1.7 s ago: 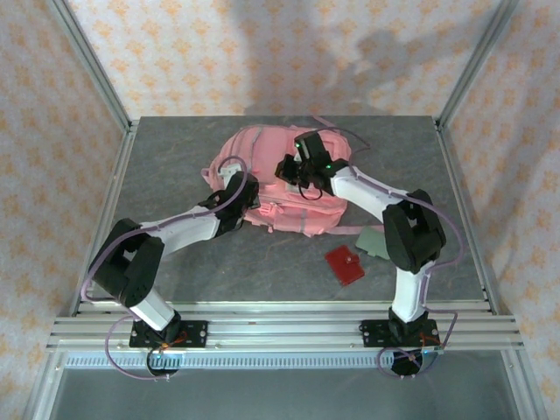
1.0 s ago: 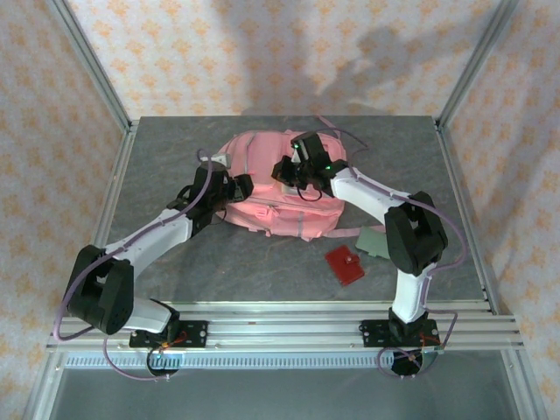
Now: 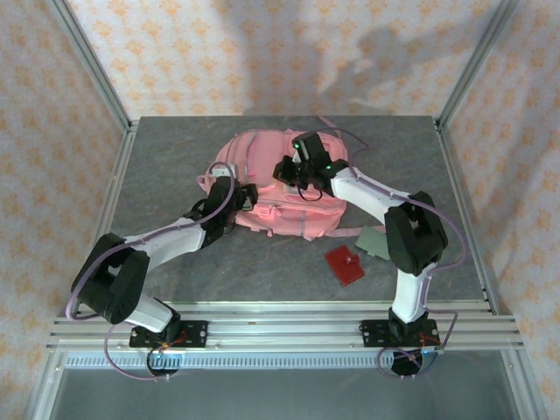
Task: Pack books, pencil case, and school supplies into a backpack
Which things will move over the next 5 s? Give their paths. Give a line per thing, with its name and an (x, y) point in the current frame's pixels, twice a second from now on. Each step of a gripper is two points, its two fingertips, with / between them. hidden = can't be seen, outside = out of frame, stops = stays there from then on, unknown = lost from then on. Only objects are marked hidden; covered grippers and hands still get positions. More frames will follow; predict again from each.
robot's left gripper: (245, 188)/(259, 187) (251, 190)/(263, 190) (255, 189)/(264, 190) (256, 188)/(256, 188) (243, 190)/(243, 190) (269, 206)/(269, 206) (279, 211)/(279, 211) (278, 211)/(278, 211) (260, 206)/(260, 206) (247, 199)/(247, 199) (290, 215)/(290, 215)
robot's right gripper: (271, 176)/(271, 176) (271, 176)/(271, 176) (271, 176)/(271, 176) (275, 174)/(275, 174) (277, 178)/(277, 178) (278, 161)/(280, 161) (287, 173)/(299, 177) (273, 187)/(280, 190) (279, 189)/(279, 189) (283, 187)/(283, 187) (301, 172)/(309, 175)

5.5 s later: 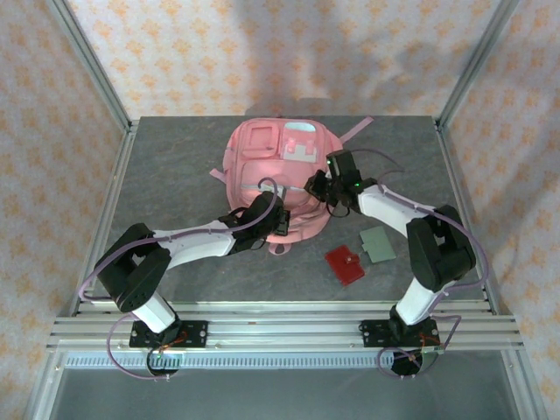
pink backpack: (281, 178) (281, 178) (281, 178) (281, 177) (281, 174) (281, 172) (278, 171) (275, 171) (270, 175) (269, 176) (265, 170)
robot's left gripper: (292, 216)/(292, 216) (260, 207)/(260, 207) (240, 208)/(248, 208) (259, 202)/(275, 205) (273, 201)/(281, 204) (274, 198)/(274, 198) (244, 195)/(244, 195) (278, 216)/(278, 216) (279, 220)/(279, 220) (237, 207)/(249, 207) (240, 208)/(255, 207)
robot's right gripper: (303, 189)/(305, 190) (304, 189)/(304, 189) (306, 182)/(306, 182) (305, 181)/(305, 181) (305, 178)/(305, 178) (305, 177)/(305, 177) (301, 178)/(301, 178) (305, 157)/(312, 161) (304, 179)/(304, 179) (302, 179)/(302, 179) (296, 161)/(297, 161)

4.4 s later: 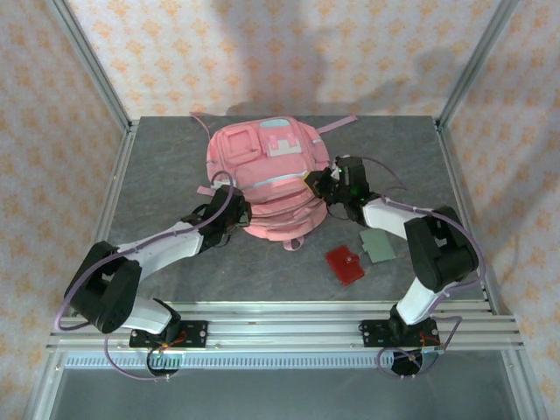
pink backpack: (270, 177) (266, 171) (262, 165) stops
red wallet: (345, 265) (345, 265) (345, 265) (342, 265) (338, 265) (334, 265) (329, 262) (324, 260) (319, 257) (318, 253) (323, 228)
robot's left gripper: (242, 208)/(252, 208) (238, 208)/(251, 207) (257, 213)/(272, 214) (281, 238)/(295, 240) (295, 249)/(308, 252) (299, 246)/(311, 250) (304, 250)/(312, 252) (311, 253)/(312, 254) (310, 252)/(311, 252) (304, 249)/(310, 251) (279, 198)/(299, 204)
robot's right gripper: (302, 181)/(302, 181) (298, 165)/(298, 165) (301, 168)/(312, 172) (337, 213)/(354, 217) (348, 256)/(364, 261) (327, 261)/(337, 264) (327, 254)/(339, 258) (330, 263)/(340, 267) (326, 259)/(332, 262) (326, 254)/(327, 254) (333, 223)/(334, 223)

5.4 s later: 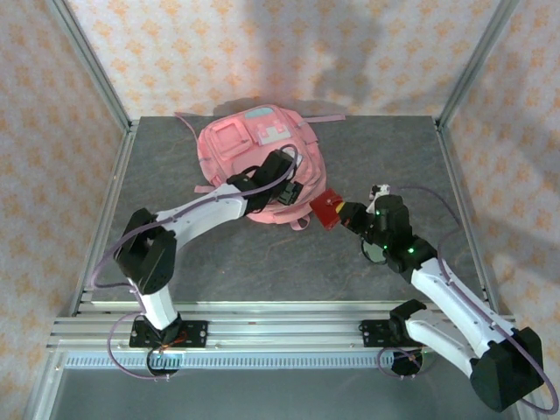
pink backpack: (262, 164) (262, 164) (262, 164) (261, 164) (259, 165) (258, 166) (257, 167) (256, 167) (261, 170) (267, 174) (267, 174)
red wallet: (328, 208) (326, 207) (324, 205) (317, 196) (307, 182) (296, 167) hidden hidden hidden (270, 177) (270, 177)
robot's left gripper: (281, 175)/(301, 187) (273, 175)/(288, 185) (279, 177)/(279, 177) (273, 160)/(273, 160) (273, 157)/(273, 157) (273, 157)/(273, 157) (274, 156)/(274, 156) (276, 157)/(276, 157) (282, 162)/(282, 162) stops
robot's right gripper: (337, 210)/(337, 210) (338, 206)/(338, 206) (335, 208)/(336, 208) (322, 197)/(322, 197) (295, 176)/(295, 176) (305, 169)/(305, 169) (297, 175)/(297, 175) (263, 163)/(264, 164) (279, 172)/(290, 178) (348, 192)/(369, 202) (374, 237)/(393, 251)

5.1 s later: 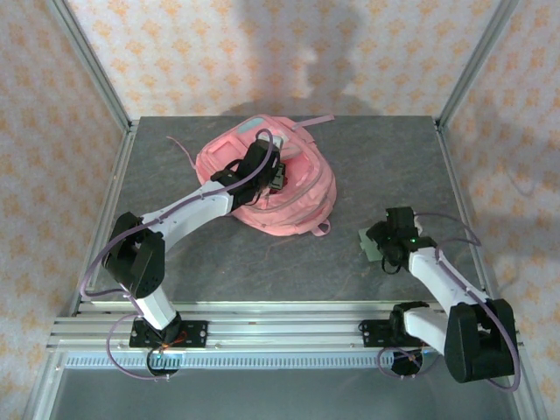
green wallet: (375, 243) (365, 237) (365, 237) (361, 230) (333, 204) (309, 183) (293, 170) hidden hidden hidden hidden
robot's left gripper: (282, 166)/(282, 166) (283, 166)/(283, 166) (283, 166)/(283, 166) (283, 166)/(283, 166) (283, 166)/(283, 166) (282, 166)/(282, 166) (283, 167)/(283, 167) (286, 168)/(286, 168) (260, 184)/(277, 183) (246, 194)/(262, 189) (264, 191)/(265, 191)
robot's right gripper: (369, 237)/(386, 249) (360, 224)/(376, 235) (362, 242)/(376, 251) (366, 243)/(366, 243) (354, 205)/(354, 205) (317, 193)/(317, 193) (299, 174)/(299, 174) (283, 175)/(289, 179) (311, 193)/(321, 196) (297, 205)/(306, 205) (284, 217)/(293, 216)

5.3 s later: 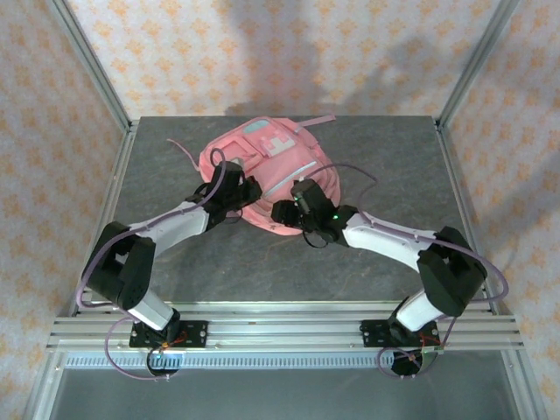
pink backpack: (270, 175) (271, 177) (275, 177) (281, 176) (291, 182) (290, 182) (289, 182) (292, 180) (299, 178) stops
robot's left gripper: (266, 188)/(266, 188) (268, 190)/(268, 190) (267, 191)/(267, 191) (270, 187)/(270, 187) (253, 170)/(263, 168) (245, 202)/(256, 198) (260, 201)/(260, 201) (256, 192)/(256, 192) (246, 165)/(257, 161) (252, 199)/(264, 193) (270, 192)/(270, 192)
robot's right gripper: (272, 216)/(284, 215) (272, 213)/(278, 213) (285, 214)/(285, 214) (297, 212)/(297, 212) (264, 216)/(264, 216) (262, 217)/(262, 217) (262, 218)/(262, 218) (295, 216)/(295, 216) (269, 216)/(269, 216) stops

